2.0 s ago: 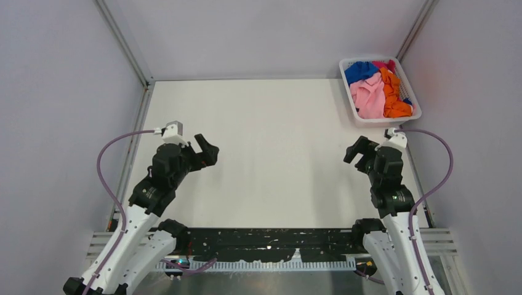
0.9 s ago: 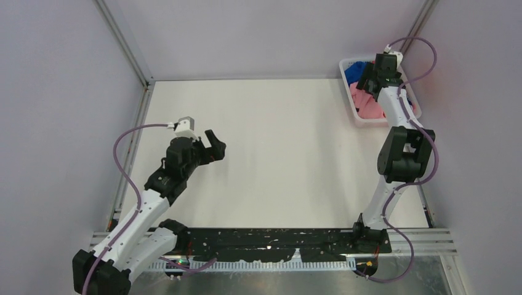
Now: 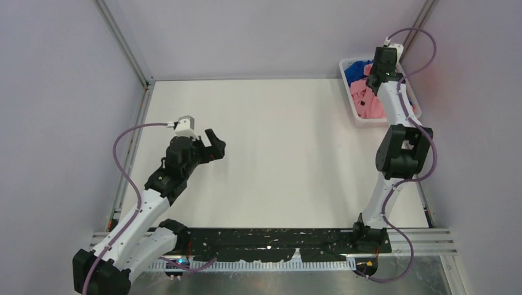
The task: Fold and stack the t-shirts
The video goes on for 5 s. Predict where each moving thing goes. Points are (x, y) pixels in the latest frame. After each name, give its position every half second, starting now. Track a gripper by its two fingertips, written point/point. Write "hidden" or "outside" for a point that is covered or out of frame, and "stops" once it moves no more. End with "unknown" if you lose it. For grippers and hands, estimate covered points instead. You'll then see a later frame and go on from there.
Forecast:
pink t-shirt: (369, 95) (373, 79) (368, 65) (310, 91) (273, 140) (280, 158) (285, 158) (285, 158) (284, 158) (280, 157) (265, 149)
robot's left gripper: (202, 146)/(224, 142) (198, 145)/(220, 141) (198, 147)/(220, 142) (193, 155)/(215, 149) (183, 163)/(205, 154) (194, 179)/(216, 170) (206, 184)/(219, 177) (216, 180)/(216, 180) (215, 173)/(216, 172) (214, 170)/(215, 170) (198, 135)/(198, 135)
robot's right gripper: (377, 83)/(378, 83) (411, 32)/(413, 33) outside (298, 28)/(299, 27) (312, 67)/(313, 67) (327, 120)/(350, 126) (285, 173)/(306, 166) (269, 196)/(286, 184) (271, 187)/(281, 180) (291, 172)/(292, 171) (322, 137)/(323, 137)

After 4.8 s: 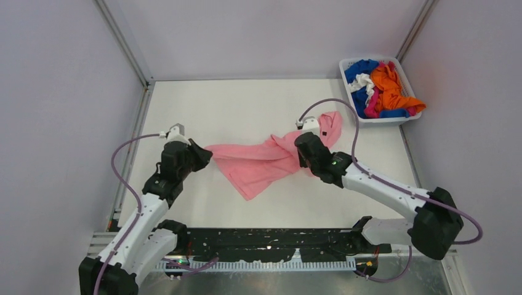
pink t-shirt: (275, 156) (255, 143) (282, 158) (281, 173) (266, 179) (261, 179) (261, 178) (263, 175) (265, 165) (268, 162) (268, 161)
robot's left gripper: (210, 153)/(210, 153) (177, 122)/(177, 122) (97, 137)/(98, 137) (128, 122)/(129, 122) (184, 122)/(195, 117) (187, 122)/(207, 112) (203, 158)/(221, 146) (210, 147)/(226, 134) (214, 131)/(229, 118) (216, 123)/(231, 109) (197, 161)/(217, 149)
robot's right gripper: (303, 153)/(304, 153) (349, 110)/(351, 110) (456, 86)/(458, 86) (426, 70)/(428, 69) (310, 94)/(314, 93) (290, 110)/(311, 103) (287, 143)/(307, 142) (291, 129)/(309, 135) (300, 115)/(315, 125) (306, 110)/(321, 121) (321, 118)/(339, 129)

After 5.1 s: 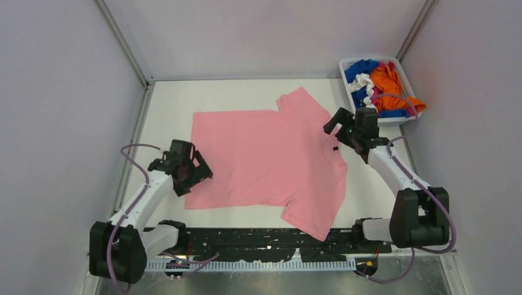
pink t-shirt: (268, 161) (268, 161) (268, 161) (269, 160) (269, 160) (269, 159) (268, 158) (268, 152) (268, 143) (268, 139) (268, 139)
robot's left gripper: (190, 189)/(210, 176) (187, 207)/(195, 197) (191, 198)/(191, 198) (187, 191)/(187, 190) (188, 188)/(188, 188) (188, 190)/(188, 190) (188, 191)/(188, 191) (191, 179)/(191, 179) (193, 159)/(193, 159) (189, 147)/(196, 140) (186, 153)/(202, 136)
robot's right gripper: (325, 127)/(343, 138) (332, 135)/(350, 146) (331, 143)/(351, 153) (297, 193)/(318, 187) (306, 235)/(318, 226) (315, 233)/(316, 232) (314, 217)/(316, 217) (317, 180)/(318, 180) (316, 149)/(317, 148) (311, 124)/(315, 123) (303, 126)/(324, 122)

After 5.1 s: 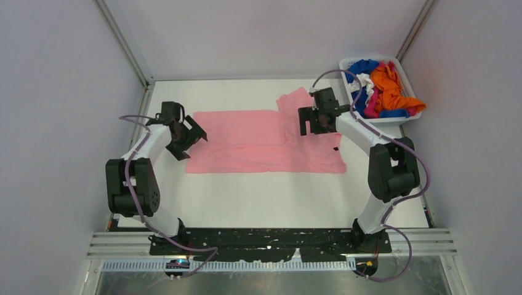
pink t-shirt: (268, 139) (268, 139) (277, 153) (288, 168) (292, 175) stops
robot's left gripper: (190, 156)/(206, 140) (207, 161)/(223, 147) (212, 175)/(229, 162) (220, 194)/(238, 182) (227, 202)/(245, 190) (213, 181)/(234, 170) (201, 150)/(220, 139) (209, 149)/(225, 139) (216, 148)/(222, 145) (217, 147)/(218, 147) (220, 144)/(220, 144)
robot's right gripper: (302, 133)/(323, 131) (296, 149)/(315, 153) (307, 164)/(327, 170) (322, 182)/(344, 189) (328, 185)/(351, 193) (327, 164)/(349, 170) (322, 157)/(344, 162) (322, 158)/(344, 162) (323, 158)/(345, 162) (319, 138)/(342, 143) (309, 111)/(326, 115)

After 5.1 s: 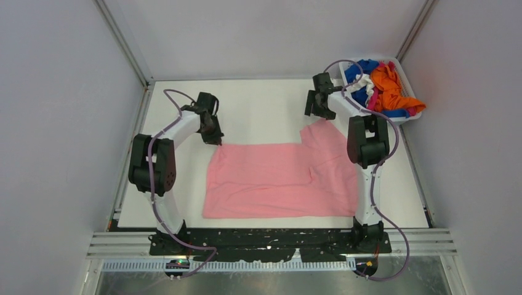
pink t-shirt: (291, 178) (291, 178) (291, 179) (291, 186) (291, 191) (291, 191) (291, 191) (291, 191) (290, 191) (288, 190) (275, 168)
robot's left gripper: (220, 144)/(220, 144) (221, 147)/(222, 147) (222, 149)/(223, 149) (220, 161)/(221, 161) (214, 176)/(217, 175) (201, 168)/(223, 162) (221, 182)/(241, 176) (220, 181)/(240, 173) (210, 172)/(231, 165) (227, 182)/(248, 179) (228, 191)/(248, 186)
robot's right gripper: (309, 115)/(326, 118) (321, 125)/(323, 125) (332, 132)/(333, 132) (343, 153)/(344, 153) (341, 186)/(344, 186) (323, 187)/(348, 190) (314, 177)/(335, 183) (300, 193)/(320, 192) (303, 200)/(324, 197) (318, 184)/(337, 195) (298, 134)/(316, 143)

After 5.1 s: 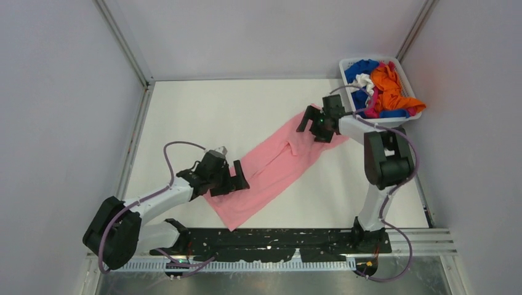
pink t-shirt: (273, 165) (265, 150) (269, 151) (269, 151) (269, 151) (269, 152) (268, 153) (268, 159) (268, 151) (268, 141) (268, 137)
robot's left gripper: (229, 191)/(249, 186) (252, 193)/(272, 188) (258, 197)/(279, 194) (236, 206)/(256, 206) (243, 212)/(251, 212) (247, 214)/(248, 214) (247, 216)/(248, 216) (242, 224)/(242, 224) (246, 207)/(247, 207) (244, 167)/(244, 167) (244, 150)/(244, 150)
robot's right gripper: (296, 131)/(314, 139) (261, 102)/(277, 107) (260, 100)/(277, 103) (284, 121)/(305, 122) (287, 185)/(308, 185) (284, 212)/(300, 210) (290, 215)/(297, 215) (294, 226)/(295, 226) (290, 212)/(291, 212) (286, 167)/(287, 167) (285, 150)/(286, 150)

